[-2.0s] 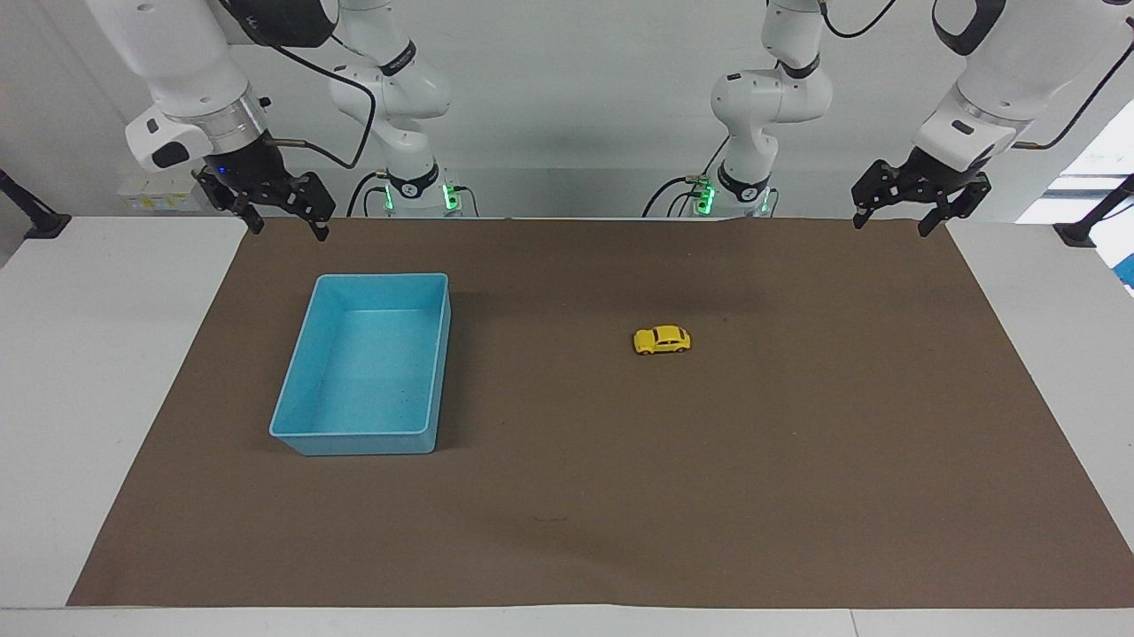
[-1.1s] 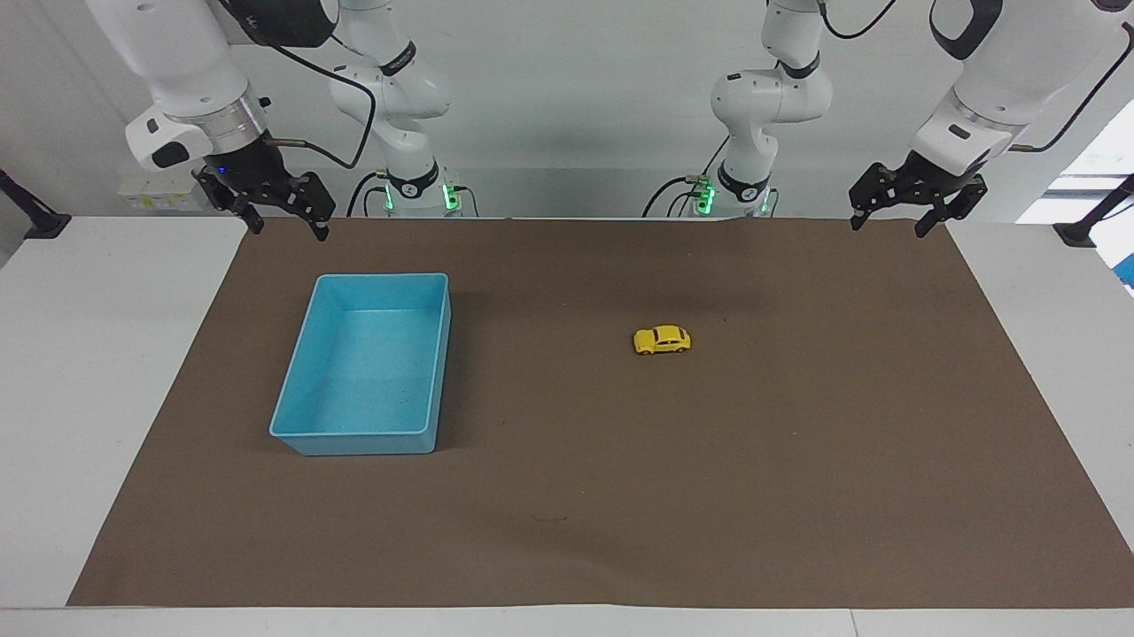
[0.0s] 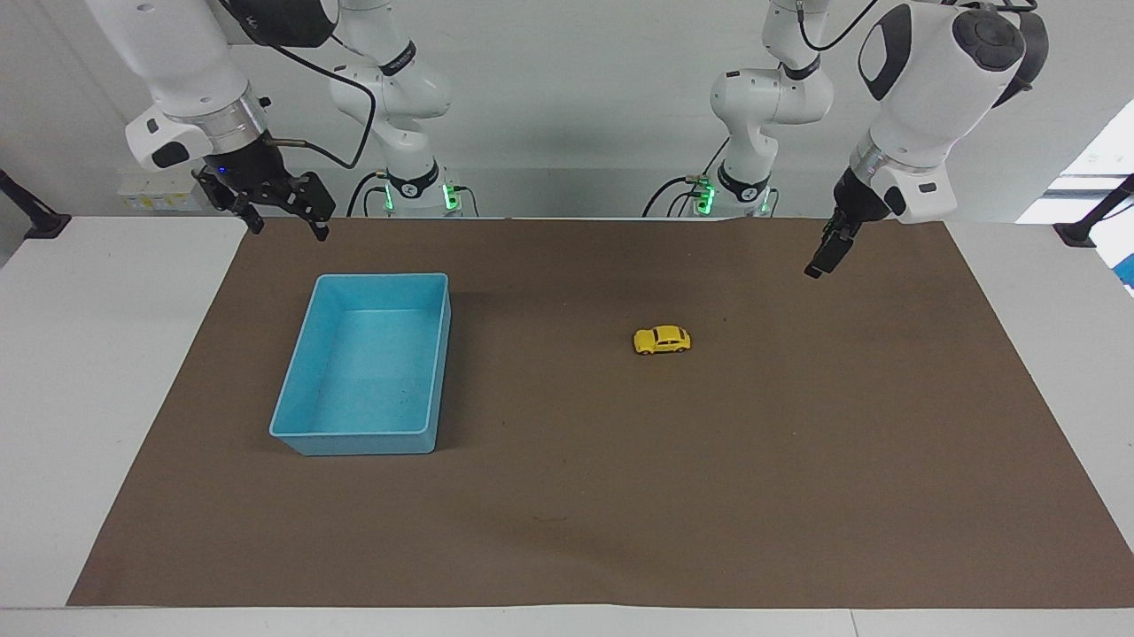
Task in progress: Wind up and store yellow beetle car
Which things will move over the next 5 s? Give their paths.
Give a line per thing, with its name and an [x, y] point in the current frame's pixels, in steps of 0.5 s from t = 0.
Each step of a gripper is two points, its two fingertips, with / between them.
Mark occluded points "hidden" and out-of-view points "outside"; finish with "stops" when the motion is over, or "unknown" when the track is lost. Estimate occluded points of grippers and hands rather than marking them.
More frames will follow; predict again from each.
yellow toy beetle car: [663, 340] [663, 340] [663, 340] [663, 340] [663, 340] [663, 341] [664, 344] [703, 347] [693, 347] [610, 348] [478, 354]
robot's left gripper: [816, 281]/[822, 239] [780, 302]/[761, 258] [707, 323]/[686, 283] [662, 341]/[644, 305] [689, 356]/[666, 321] [683, 361]/[661, 327] [683, 354]/[676, 342] [732, 358]/[731, 357] [759, 362]/[756, 358] [793, 370]/[763, 338] [816, 373]/[777, 336]

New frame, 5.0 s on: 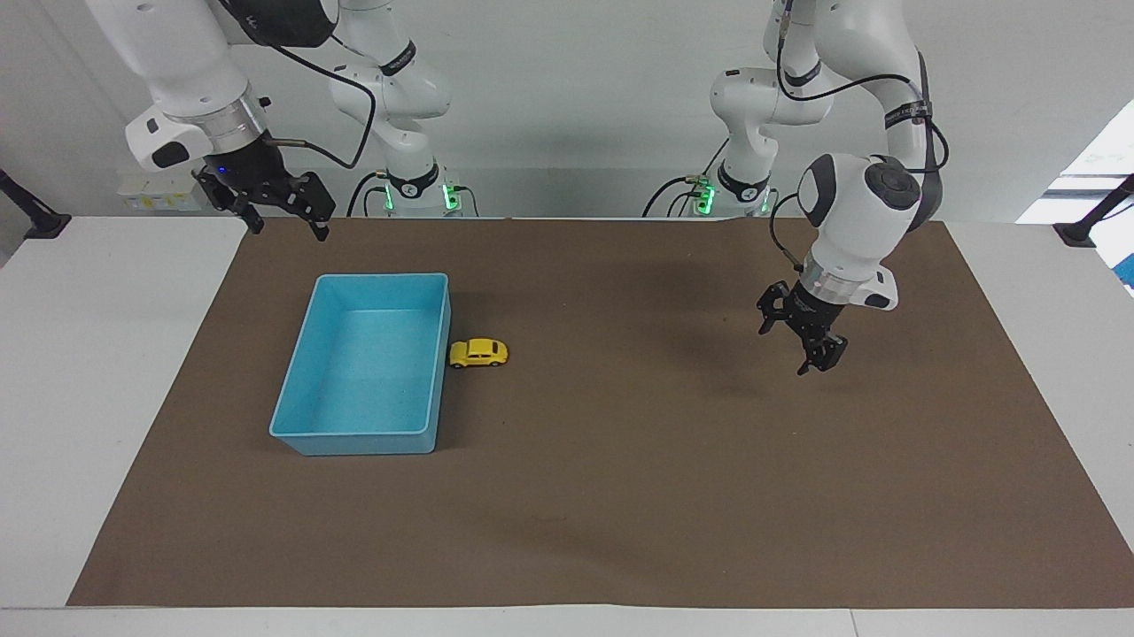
yellow toy beetle car: [478, 354] [478, 354] [478, 354] [478, 354] [478, 354] [478, 354] [478, 354] [483, 353] [490, 347] [481, 318] [451, 314]
robot's left gripper: [815, 373]/[775, 337] [875, 364]/[823, 328] [877, 361]/[839, 321] [866, 340]/[862, 301] [854, 315]/[885, 290] [877, 293]/[930, 287] [882, 238]/[946, 241] [868, 215]/[931, 220] stops
robot's right gripper: [261, 228]/[321, 235] [301, 235]/[361, 242] [368, 240]/[412, 265] [416, 263]/[435, 302] [468, 288]/[472, 328] [480, 314]/[481, 352] [484, 328]/[483, 365] [476, 345]/[474, 363] [488, 342]/[488, 360] [476, 305]/[482, 323] [428, 311]/[446, 323]

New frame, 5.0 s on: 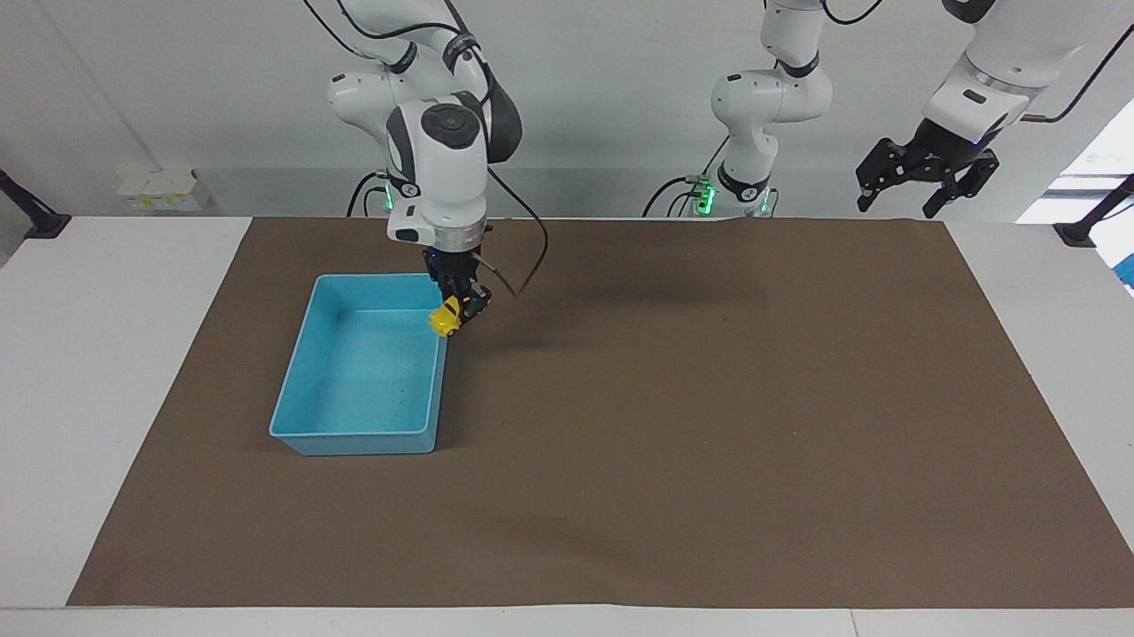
yellow toy beetle car: [454, 313] [377, 345] [372, 354] stops
robot's right gripper: [430, 310]/[448, 323] [373, 334]/[394, 341] [365, 346]/[388, 349] [364, 358]/[386, 359] [349, 360]/[395, 360] [312, 337]/[366, 337] [271, 287]/[334, 288] [256, 257]/[320, 259] [250, 229]/[312, 238] stops

